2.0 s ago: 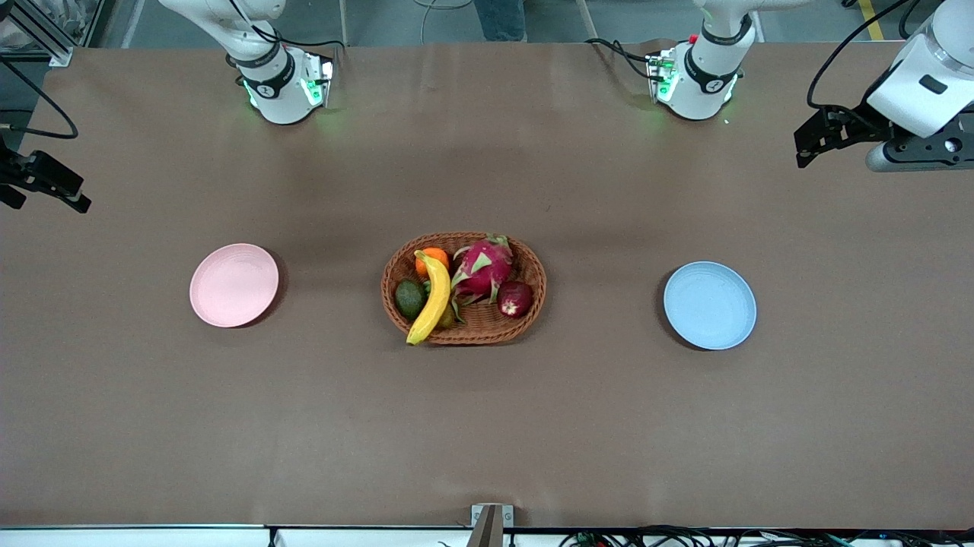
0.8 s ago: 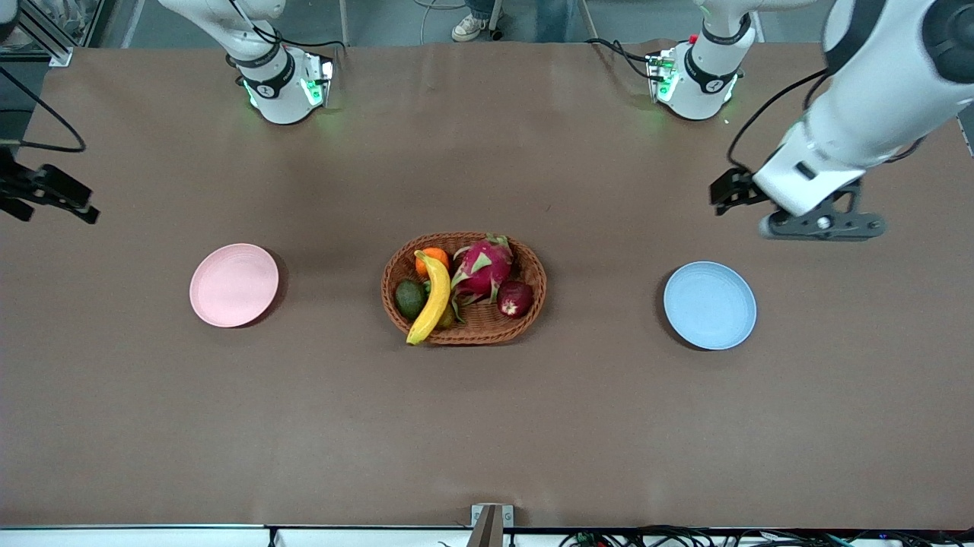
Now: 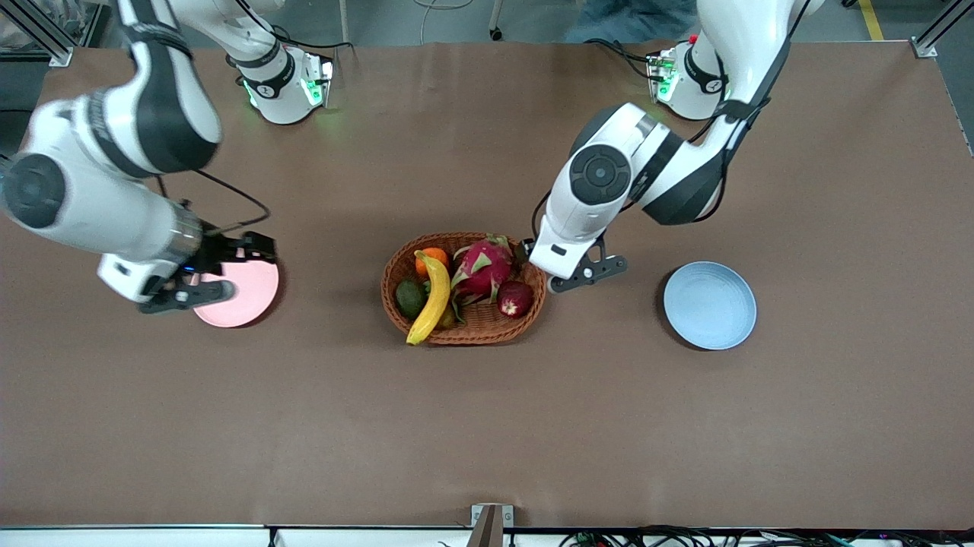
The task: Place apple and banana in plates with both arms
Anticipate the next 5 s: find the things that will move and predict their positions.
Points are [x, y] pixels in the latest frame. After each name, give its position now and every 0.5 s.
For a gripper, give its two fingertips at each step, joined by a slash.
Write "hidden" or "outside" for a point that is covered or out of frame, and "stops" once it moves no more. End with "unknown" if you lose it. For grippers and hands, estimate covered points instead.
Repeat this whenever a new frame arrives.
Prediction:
yellow banana: [432, 299] [432, 299] [432, 299] [432, 299] [432, 299] [432, 299] [432, 299] [432, 299] [423, 301] [374, 313] [249, 322]
dark red apple: [514, 299] [514, 299] [514, 299] [514, 299] [514, 299] [517, 297] [578, 301] [664, 321] [720, 326] [719, 319] [714, 317]
robot's left gripper: [531, 260]/[575, 245] [498, 286]/[532, 265] [496, 297]/[526, 272] [496, 301]/[526, 277] [497, 304]/[521, 284] [499, 305]/[524, 284] [552, 298]/[581, 276] [643, 319]/[676, 302] [703, 326]/[735, 313] stops
robot's right gripper: [226, 270]/[274, 259] [345, 281]/[387, 273] [386, 285]/[419, 283] [415, 282]/[446, 280] [417, 281]/[446, 280] [419, 280]/[446, 279] [422, 278]/[449, 277] [427, 276]/[452, 274] [431, 279]/[447, 278] [374, 297]/[391, 298] [230, 309]/[250, 309]

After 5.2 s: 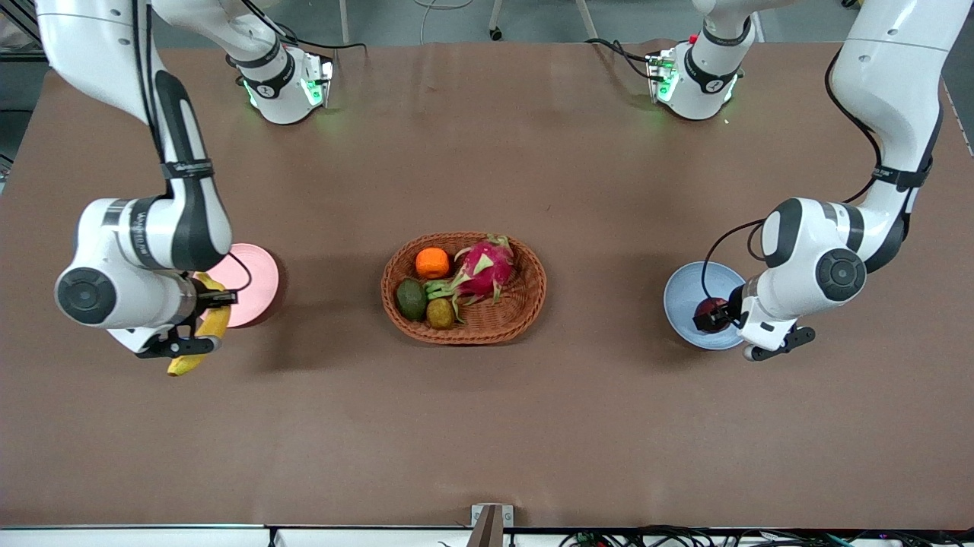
yellow banana: [205, 325] [205, 303] [209, 298] stops
robot's left gripper: [700, 323]/[736, 309] [720, 310]/[763, 296] [790, 277]/[849, 270] [829, 225]/[897, 219] [830, 180]/[897, 179] [817, 175]/[883, 175] [818, 176]/[884, 175] [812, 175]/[878, 175] [807, 164]/[874, 165] stops
robot's right gripper: [212, 301]/[232, 300] [203, 276]/[221, 273] [212, 266]/[229, 264] [210, 264]/[239, 261] [172, 282]/[216, 277] [75, 274]/[132, 269] [40, 271]/[104, 266] [31, 266]/[93, 270] [16, 258]/[77, 269] outside/[58, 242] [7, 228]/[69, 234]

